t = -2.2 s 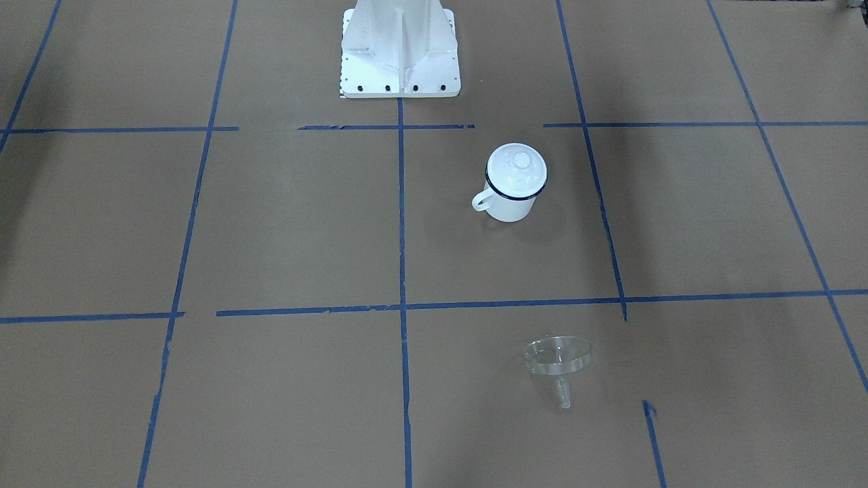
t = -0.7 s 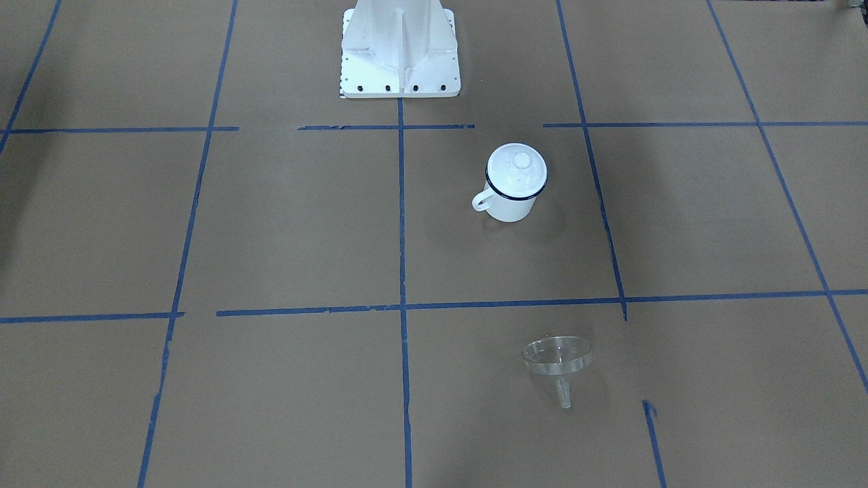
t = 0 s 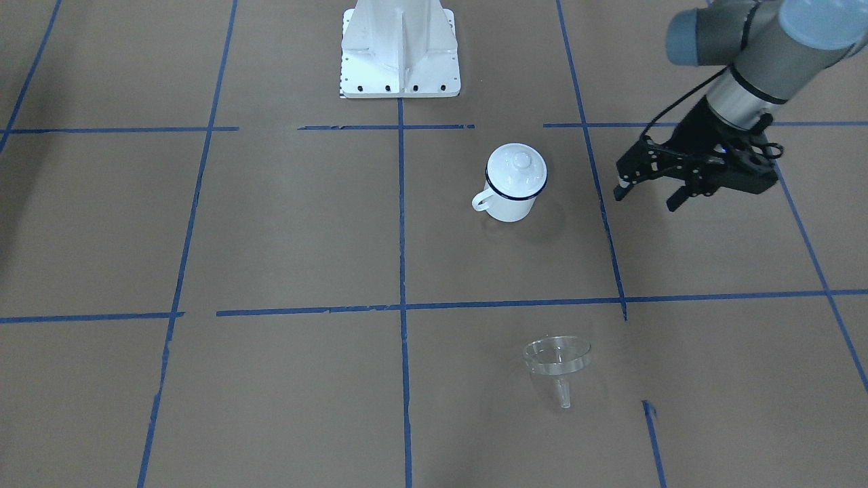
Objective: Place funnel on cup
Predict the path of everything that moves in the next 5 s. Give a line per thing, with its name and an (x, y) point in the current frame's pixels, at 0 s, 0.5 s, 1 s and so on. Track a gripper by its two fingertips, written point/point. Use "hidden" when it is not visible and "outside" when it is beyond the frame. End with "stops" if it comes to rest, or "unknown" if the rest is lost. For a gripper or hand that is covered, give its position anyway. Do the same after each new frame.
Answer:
white round lid: (517, 168) (517, 168) (517, 168) (517, 168) (517, 169) (517, 170) (517, 171) (517, 171) (517, 171) (521, 169) (596, 160)
robot's left gripper: (659, 205)/(610, 196) (568, 171)/(521, 173) (544, 161)/(500, 168) (541, 157)/(500, 164) (520, 157)/(516, 158) (528, 157)/(513, 159) (541, 157)/(505, 163) (539, 160)/(505, 167) (529, 163)/(511, 166) (550, 157)/(532, 158) (620, 155)/(602, 154)

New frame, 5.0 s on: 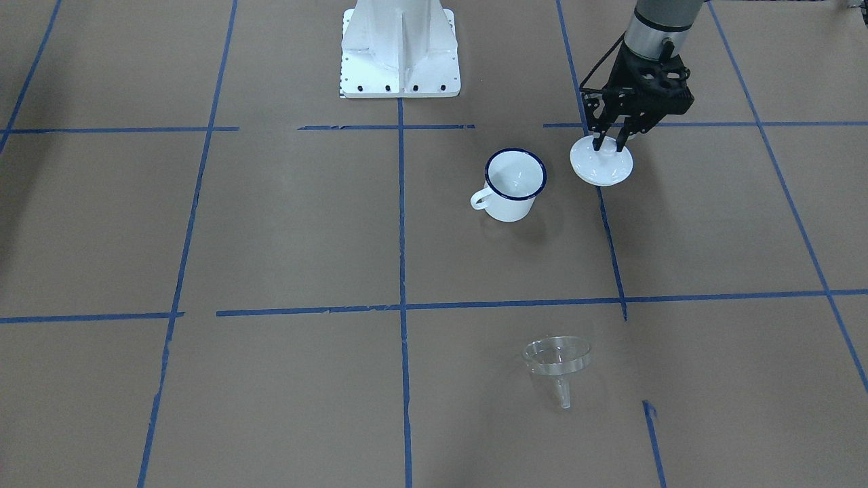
white round lid: (601, 160) (591, 164) (580, 169) (575, 171) (575, 171) hidden hidden (575, 171) hidden hidden hidden
robot's left gripper: (620, 157)/(602, 156) (599, 166)/(583, 164) (591, 163)/(575, 160) (601, 163)/(565, 157) (600, 192)/(562, 196) (555, 260)/(542, 278) (538, 311)/(540, 337) (562, 340)/(572, 370) (564, 356)/(574, 387) (561, 368)/(566, 386) (561, 374)/(561, 376)

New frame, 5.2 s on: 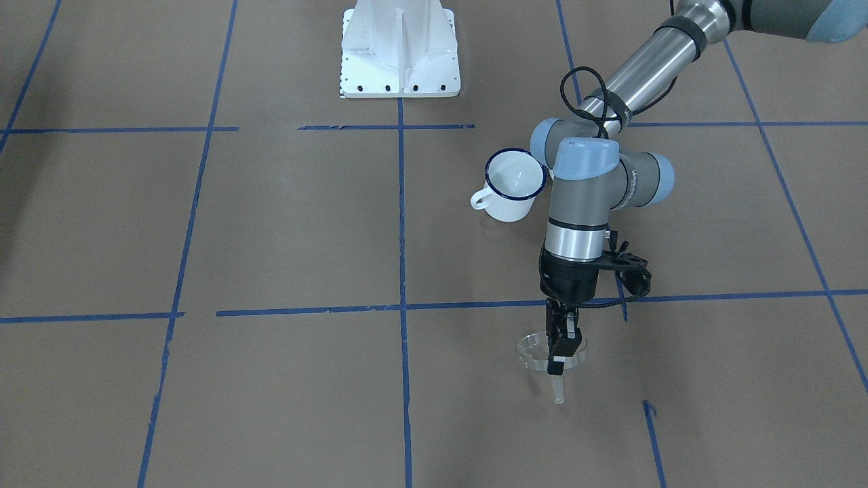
clear plastic funnel: (553, 361) (537, 294) (521, 228) (515, 184) (520, 164) (521, 158) (518, 164) stops
robot's left gripper: (555, 371)/(556, 372) (516, 329)/(516, 331) (489, 232)/(488, 233) (490, 177)/(488, 178) (498, 155)/(495, 155) (495, 161)/(492, 161) (492, 167)/(489, 168) (489, 168)/(486, 168) (503, 166)/(481, 169) (556, 163)/(503, 162) (716, 188)/(659, 176)

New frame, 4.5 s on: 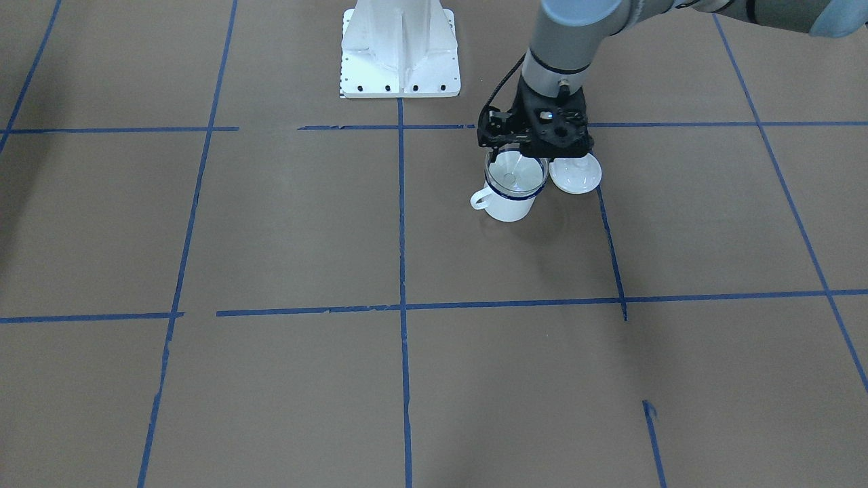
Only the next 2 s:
robot's left gripper: (549, 161)/(497, 161) (704, 188)/(648, 176) outside/(836, 166) outside outside

